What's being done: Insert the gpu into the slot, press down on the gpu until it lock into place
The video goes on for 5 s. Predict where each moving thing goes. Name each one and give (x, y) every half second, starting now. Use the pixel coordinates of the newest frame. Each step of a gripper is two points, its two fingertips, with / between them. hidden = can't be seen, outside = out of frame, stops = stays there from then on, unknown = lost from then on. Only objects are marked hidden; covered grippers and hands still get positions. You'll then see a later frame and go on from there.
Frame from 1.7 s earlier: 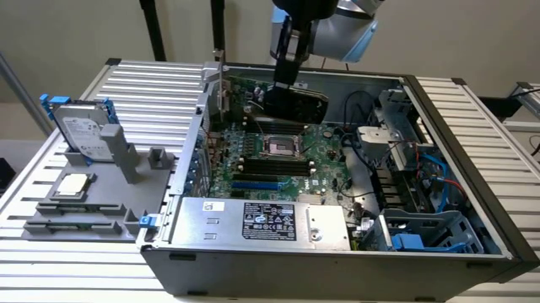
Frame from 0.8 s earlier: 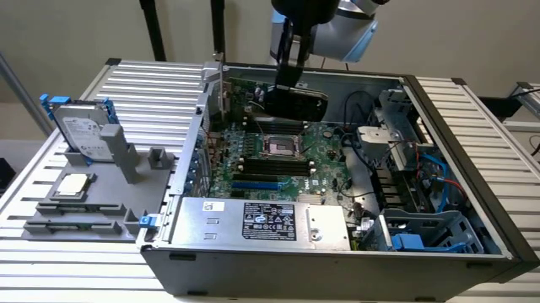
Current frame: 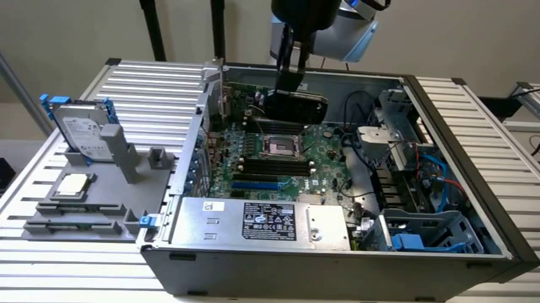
black graphics card: (276, 103) (275, 107) (275, 112) (274, 116) (274, 121) (274, 128) (274, 134) (274, 139) (273, 143) (271, 148) (269, 151)
gripper: (280, 93)/(279, 100) (279, 97)/(279, 104) (279, 101)/(279, 108) (279, 106)/(279, 113) (279, 111)/(279, 118) (279, 117)/(279, 125) (279, 124)/(279, 132) (279, 130)/(279, 138) (279, 134)/(279, 142) (277, 138)/(277, 147) (275, 142)/(275, 150)

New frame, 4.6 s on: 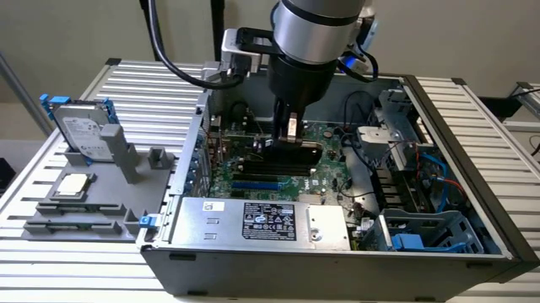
black graphics card: (271, 149) (269, 152) (267, 155) (266, 158) (264, 160) (263, 162) (263, 162) (263, 163) stops
gripper: (277, 139)/(277, 147) (274, 143)/(274, 151) (271, 147)/(271, 155) (269, 150)/(269, 158) (267, 152)/(267, 160) (266, 152)/(266, 160) (266, 152)/(266, 160) (266, 152)/(266, 160) stops

